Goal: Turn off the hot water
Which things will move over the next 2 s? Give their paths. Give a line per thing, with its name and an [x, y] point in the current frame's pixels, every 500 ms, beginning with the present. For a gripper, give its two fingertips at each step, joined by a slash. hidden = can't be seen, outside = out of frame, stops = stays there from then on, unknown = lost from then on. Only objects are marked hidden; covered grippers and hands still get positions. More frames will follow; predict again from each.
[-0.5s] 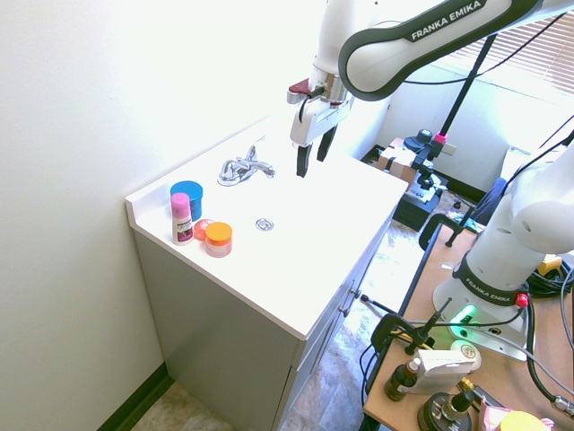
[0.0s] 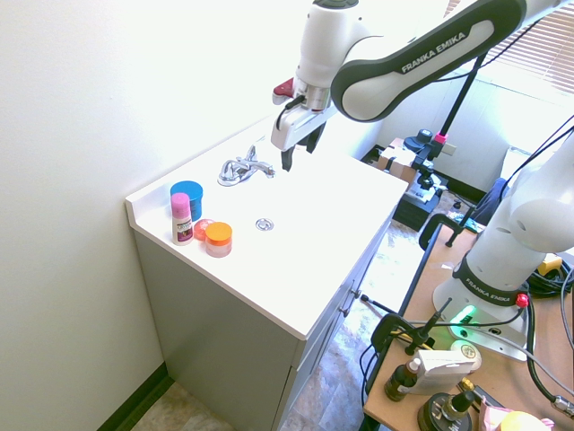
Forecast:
white robot gripper with black fingers: [287, 171]/[309, 153] [263, 164]/[285, 144] [247, 164]/[269, 142] [237, 171]/[260, 151] [224, 171]/[248, 150]

